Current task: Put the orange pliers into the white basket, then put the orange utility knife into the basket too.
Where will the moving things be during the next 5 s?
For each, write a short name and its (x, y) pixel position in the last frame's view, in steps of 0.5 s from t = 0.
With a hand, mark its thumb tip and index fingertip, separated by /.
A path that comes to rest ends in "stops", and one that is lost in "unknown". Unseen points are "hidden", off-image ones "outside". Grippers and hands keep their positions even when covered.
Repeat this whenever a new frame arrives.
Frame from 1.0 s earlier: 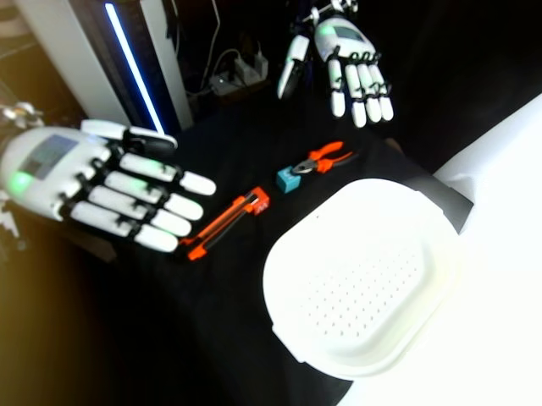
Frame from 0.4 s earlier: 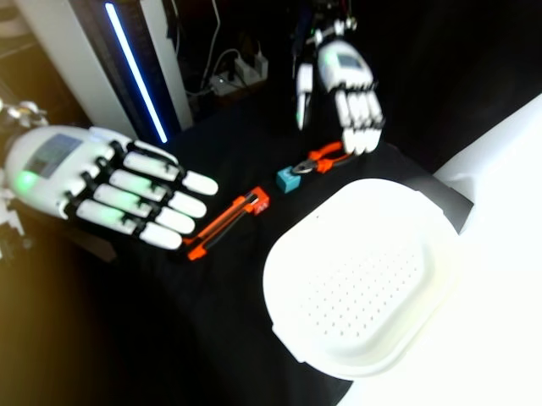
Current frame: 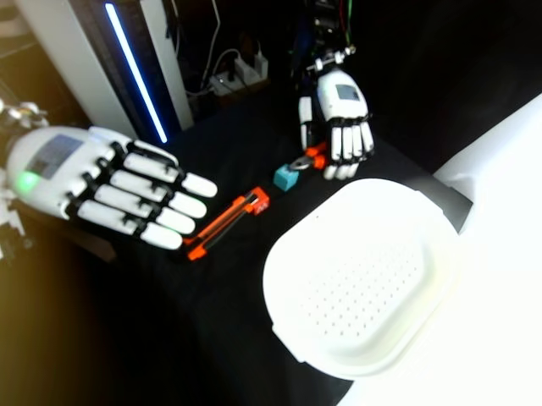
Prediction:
orange pliers: (320, 157) (320, 124) (371, 161) (373, 194) (376, 228) (379, 261) stops
orange and black utility knife: (220, 227) (220, 227) (220, 227) (220, 227) (220, 227) (220, 227) (202, 211) (209, 193) (262, 201) (312, 247) (332, 278)
left robot hand: (176, 164)/(214, 190) (176, 161)/(214, 189) (174, 164)/(212, 194) (185, 172)/(226, 198) (195, 179)/(239, 203) (206, 187)/(253, 208) (217, 171)/(244, 203) (242, 140)/(263, 183) (298, 142)/(321, 182) (331, 176)/(348, 201) (300, 139)/(334, 149)
right robot hand: (306, 149)/(329, 176) (304, 132)/(327, 140) (344, 173)/(396, 194) (343, 155)/(391, 175) (342, 136)/(386, 156) (341, 118)/(381, 137) (338, 108)/(376, 128) (334, 101)/(370, 122) (331, 100)/(368, 121) (332, 97)/(377, 116) (335, 90)/(391, 103)

